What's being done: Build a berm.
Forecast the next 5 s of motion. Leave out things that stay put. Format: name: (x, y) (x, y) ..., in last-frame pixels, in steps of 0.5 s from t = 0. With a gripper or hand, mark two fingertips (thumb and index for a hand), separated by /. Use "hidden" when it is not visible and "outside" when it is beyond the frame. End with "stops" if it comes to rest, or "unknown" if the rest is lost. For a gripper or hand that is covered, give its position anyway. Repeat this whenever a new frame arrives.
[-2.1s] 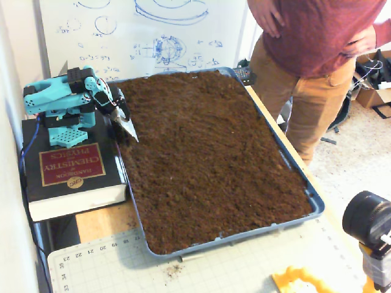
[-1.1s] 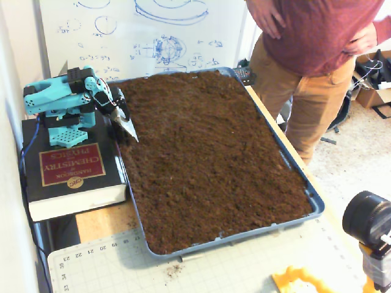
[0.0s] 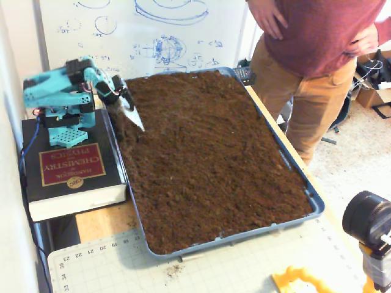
robot gripper with scoop blade: (144, 131)/(144, 131) (140, 129)/(140, 129) (129, 126)/(129, 126) (127, 128)/(127, 128) (133, 130)/(133, 130) (141, 128)/(141, 128) (149, 126)/(149, 126) (155, 124)/(155, 124) (160, 121)/(160, 121) (166, 117)/(166, 117) (139, 139)/(139, 139)

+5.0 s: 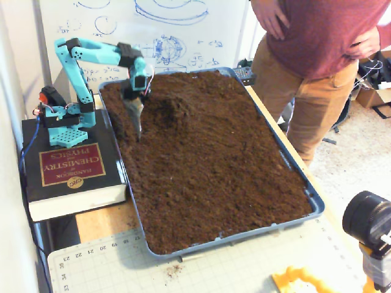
robot gripper with scoop blade: (139, 139)/(139, 139) (142, 146)/(142, 146) (149, 147)/(149, 147) (160, 144)/(160, 144) (175, 141)/(175, 141) (182, 139)/(182, 139) (179, 136)/(179, 136) (143, 135)/(143, 135) (136, 150)/(136, 150) (140, 157)/(140, 157) (150, 158)/(150, 158)

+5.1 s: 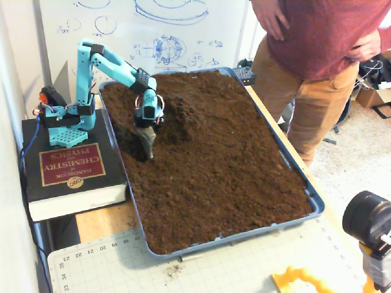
robot gripper with scoop blade: (152, 159)/(152, 159) (165, 157)/(165, 157) (169, 159)/(169, 159) (185, 157)/(185, 157) (195, 155)/(195, 155) (186, 146)/(186, 146) (160, 137)/(160, 137) (141, 144)/(141, 144) (135, 147)/(135, 147) (130, 136)/(130, 136) (133, 134)/(133, 134)

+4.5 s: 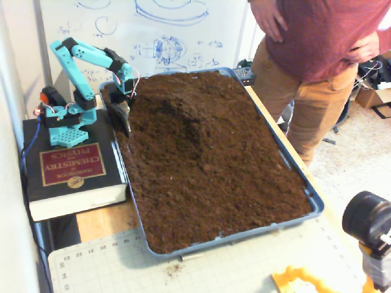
robot gripper with scoop blade: (129, 136)/(129, 136) (133, 134)/(133, 134) (141, 132)/(141, 132) (147, 132)/(147, 132) (151, 130)/(151, 130) (169, 118)/(169, 118) (180, 106)/(180, 106) (170, 109)/(170, 109) (150, 118)/(150, 118) (132, 123)/(132, 123) (138, 121)/(138, 121)

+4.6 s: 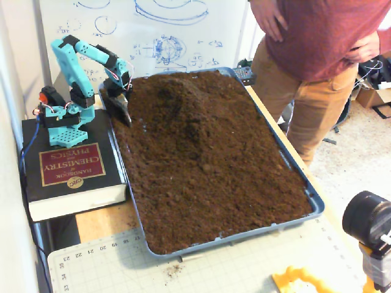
robot gripper with scoop blade: (130, 123)/(130, 123) (139, 120)/(139, 120) (149, 118)/(149, 118) (158, 115)/(158, 115) (163, 120)/(163, 120) (167, 124)/(167, 124) (174, 120)/(174, 120) (169, 126)/(169, 126) (155, 139)/(155, 139) (138, 153)/(138, 153) (135, 157)/(135, 157)

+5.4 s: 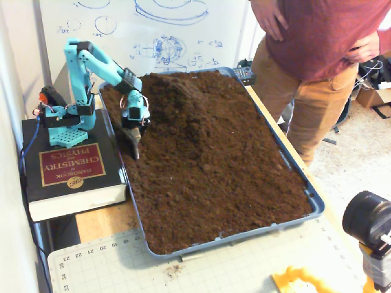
robot gripper with scoop blade: (137, 158)/(137, 158) (140, 158)/(140, 158) (143, 159)/(143, 159) (147, 159)/(147, 159) (159, 160)/(159, 160) (168, 158)/(168, 158) (157, 157)/(157, 157) (160, 156)/(160, 156) (174, 156)/(174, 156) (182, 151)/(182, 151) (182, 152)/(182, 152)
hand on the left: (287, 29)/(282, 41) (287, 29)/(282, 41) (287, 30)/(282, 41) (287, 30)/(282, 42) (287, 30)/(282, 42) (287, 30)/(282, 42) (287, 30)/(282, 41) (287, 30)/(282, 41) (287, 30)/(282, 42) (280, 33)/(273, 46) (264, 42)/(252, 56)

